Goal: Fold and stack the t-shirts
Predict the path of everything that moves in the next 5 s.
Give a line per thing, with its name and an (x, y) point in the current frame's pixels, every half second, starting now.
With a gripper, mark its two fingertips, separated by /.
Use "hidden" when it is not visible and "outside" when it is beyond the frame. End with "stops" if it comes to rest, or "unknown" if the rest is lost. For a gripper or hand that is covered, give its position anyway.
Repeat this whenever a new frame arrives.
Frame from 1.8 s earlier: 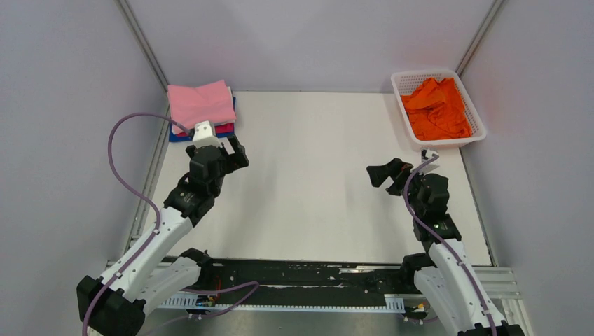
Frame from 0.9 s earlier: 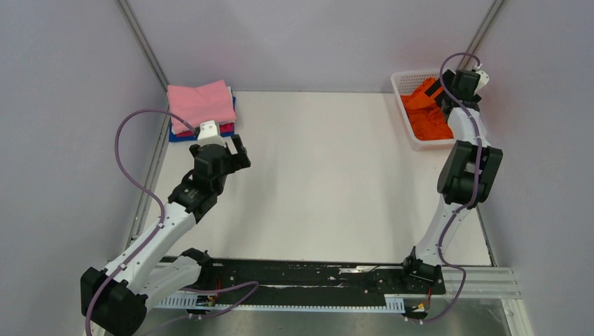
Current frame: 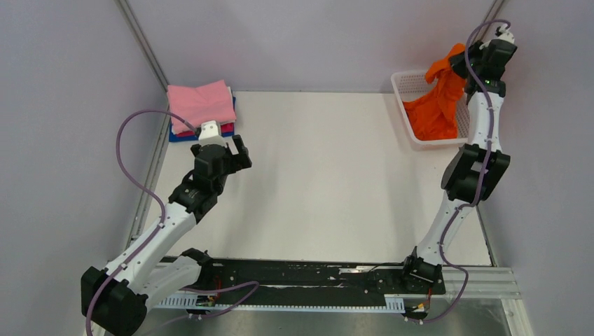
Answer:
orange t-shirt: (439, 100) (402, 58) (322, 119) (321, 169) (332, 183) (332, 183) (327, 183) (321, 183) (318, 184) (318, 185) (311, 176)
robot's left gripper: (220, 154)/(246, 149) (219, 155)/(245, 149) (208, 159)/(233, 149) (221, 166)/(246, 157) (259, 184)/(281, 179) (283, 179)/(293, 177) (281, 175)/(281, 175) (272, 178)/(272, 178) (272, 179)/(272, 179) (270, 179)/(270, 179) (265, 168)/(265, 168)
robot's right gripper: (452, 59)/(453, 60) (383, 4)/(384, 3) (336, 76)/(337, 75) (377, 148)/(398, 160) (356, 158)/(380, 163) (364, 166)/(390, 173) (371, 157)/(396, 164) (337, 145)/(356, 144) (346, 151)/(354, 151) (359, 150)/(360, 150) (372, 130)/(372, 130)

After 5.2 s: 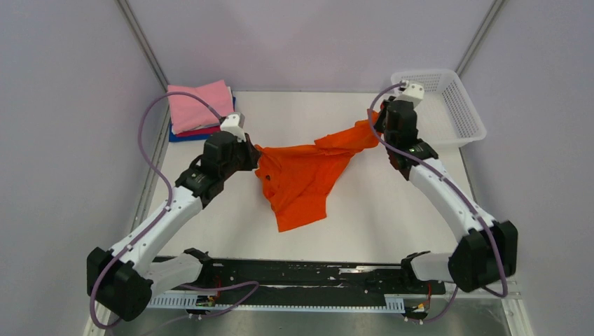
orange t-shirt: (307, 172) (323, 140) (303, 175) (305, 190) (309, 187) (308, 183) (315, 159) (312, 154) (312, 154) (313, 152) (293, 165)
robot's left gripper: (260, 153)/(260, 153) (202, 115)/(202, 115) (207, 123)/(207, 123) (204, 151)/(229, 140) (244, 205)/(268, 200) (251, 198)/(274, 191) (242, 173)/(263, 164) (227, 165)/(249, 156) (249, 199)/(270, 193) (274, 191)/(276, 190) (224, 180)/(224, 180)
robot's right gripper: (383, 112)/(384, 113) (457, 86)/(458, 86) (445, 137)/(446, 138) (408, 168)/(431, 187) (376, 169)/(399, 183) (362, 166)/(385, 177) (375, 142)/(395, 156) (374, 137)/(395, 149) (372, 140)/(394, 151) (374, 143)/(395, 154) (358, 158)/(384, 163)

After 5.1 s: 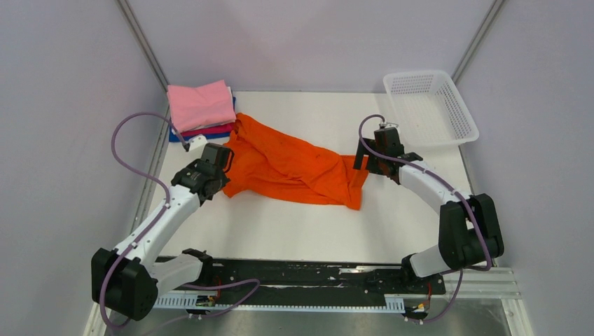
orange t-shirt: (289, 167) (286, 172) (285, 173) (284, 171) (285, 160) (293, 153) (270, 170) (293, 189) (301, 204) stops
robot's left gripper: (216, 180)/(216, 180) (222, 190)/(222, 190) (223, 192)/(223, 192) (224, 192)/(224, 192) (215, 151)/(215, 151) (157, 101)/(157, 101) (133, 97)/(133, 97) (215, 117)/(237, 109) (224, 137)/(248, 128) (245, 189)/(267, 181) (237, 191)/(260, 183)
robot's right gripper: (357, 164)/(383, 169) (337, 195)/(358, 195) (348, 211)/(362, 212) (349, 211)/(350, 211) (364, 156)/(365, 156) (412, 122)/(413, 122) (427, 141)/(427, 141) (383, 161)/(393, 167) (367, 155)/(388, 167) (357, 178)/(377, 192) (356, 164)/(374, 178)

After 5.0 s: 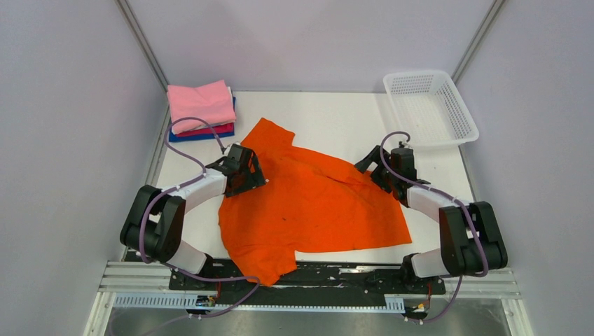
robot's left gripper: (238, 191)/(261, 183) (230, 193)/(253, 185) (224, 190)/(247, 182) (224, 189)/(248, 181) (246, 183)/(270, 177) (255, 195)/(278, 188) (253, 191)/(275, 181) stops
robot's right gripper: (356, 165)/(374, 179) (354, 164)/(378, 170) (368, 185)/(380, 181) (375, 178)/(377, 177) (375, 177)/(377, 176) (377, 178)/(382, 175) (382, 179)/(389, 177) (381, 183)/(388, 180) (388, 181)/(388, 181) (394, 149)/(394, 149) (391, 136)/(392, 136)

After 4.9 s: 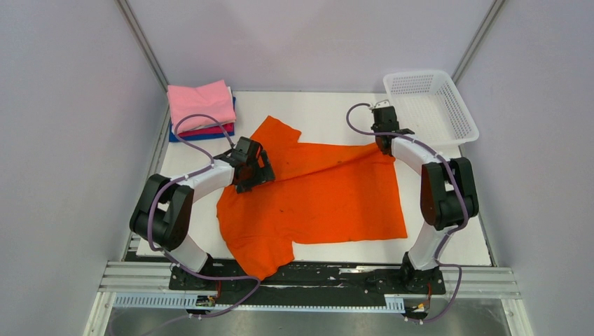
orange t-shirt: (302, 195) (301, 194) (301, 194) (301, 194) (301, 194) (301, 194) (301, 193) (301, 187) (298, 176) stops
robot's left gripper: (250, 189)/(272, 180) (249, 189)/(271, 181) (253, 169)/(277, 162) (269, 146)/(290, 141) (255, 136)/(274, 125) (257, 137)/(277, 129) (249, 144)/(270, 136) (247, 140)/(267, 133) (245, 125)/(265, 118) (247, 124)/(268, 118) (247, 143)/(273, 139)
robot's right gripper: (394, 144)/(395, 144) (377, 136)/(397, 130) (351, 140)/(377, 138) (355, 178)/(379, 184) (361, 185)/(384, 196) (361, 163)/(385, 172) (346, 139)/(369, 146) (349, 132)/(371, 140) (353, 117)/(375, 124) (349, 109)/(372, 112) (348, 125)/(374, 131)

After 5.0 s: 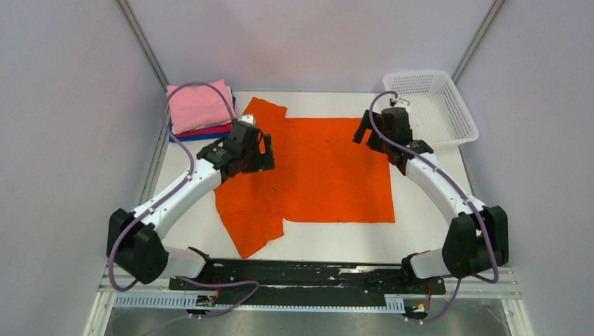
orange t-shirt: (297, 174) (297, 174) (297, 174) (297, 174) (297, 174) (297, 174) (298, 173) (301, 168) (302, 161) (302, 156) (302, 153)
robot's left gripper: (245, 166)/(271, 162) (238, 245)/(261, 243) (240, 253)/(255, 251) (249, 251)/(249, 251) (252, 254)/(252, 254) (254, 253)/(254, 253) (258, 248)/(258, 248) (267, 210)/(267, 210) (260, 172)/(260, 172) (253, 155)/(253, 155) (249, 148)/(249, 148)
robot's right gripper: (356, 135)/(381, 143) (374, 150)/(398, 165) (376, 150)/(399, 165) (382, 168)/(403, 187) (387, 206)/(400, 223) (386, 214)/(393, 223) (387, 215)/(388, 216) (383, 199)/(384, 200) (383, 185)/(384, 186) (385, 175)/(385, 175) (382, 165)/(383, 166)

